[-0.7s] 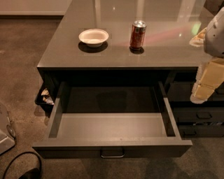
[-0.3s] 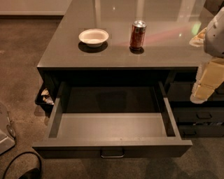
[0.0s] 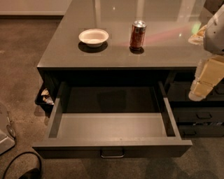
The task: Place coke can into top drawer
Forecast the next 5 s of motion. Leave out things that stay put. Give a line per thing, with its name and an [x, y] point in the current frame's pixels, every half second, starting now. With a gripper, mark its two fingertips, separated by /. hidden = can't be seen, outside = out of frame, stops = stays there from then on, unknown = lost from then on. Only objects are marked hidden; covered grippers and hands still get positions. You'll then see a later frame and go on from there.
red coke can: [138, 35] [138, 35] [138, 35] [138, 35] [138, 35] [138, 35] [138, 35] [138, 35] [138, 35] [137, 35] [130, 35]
robot gripper with yellow fingers: [194, 98]/[190, 41] [179, 79]/[188, 38] [164, 58]/[186, 31] [150, 39]/[180, 22] [143, 31]/[171, 16] [138, 27]/[164, 14] [134, 28]/[159, 16] [131, 29]/[154, 18] [127, 25]/[150, 17] [121, 23]/[142, 16] [115, 25]/[129, 18]

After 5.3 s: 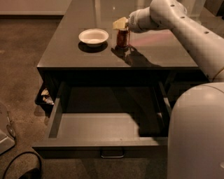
red coke can: [123, 34] [126, 36] [133, 41] [141, 48] [141, 61] [136, 81] [132, 94] [129, 101] [128, 100] [128, 95] [128, 90]
robot gripper with yellow fingers: [114, 26]/[121, 21] [117, 27]/[123, 22] [124, 32]/[129, 27] [134, 39]/[138, 35] [134, 54]/[138, 49] [129, 76]/[133, 71] [125, 89]/[128, 85] [121, 96]/[125, 91] [121, 95]/[125, 91] [121, 94]/[131, 89] [120, 92]/[137, 87]

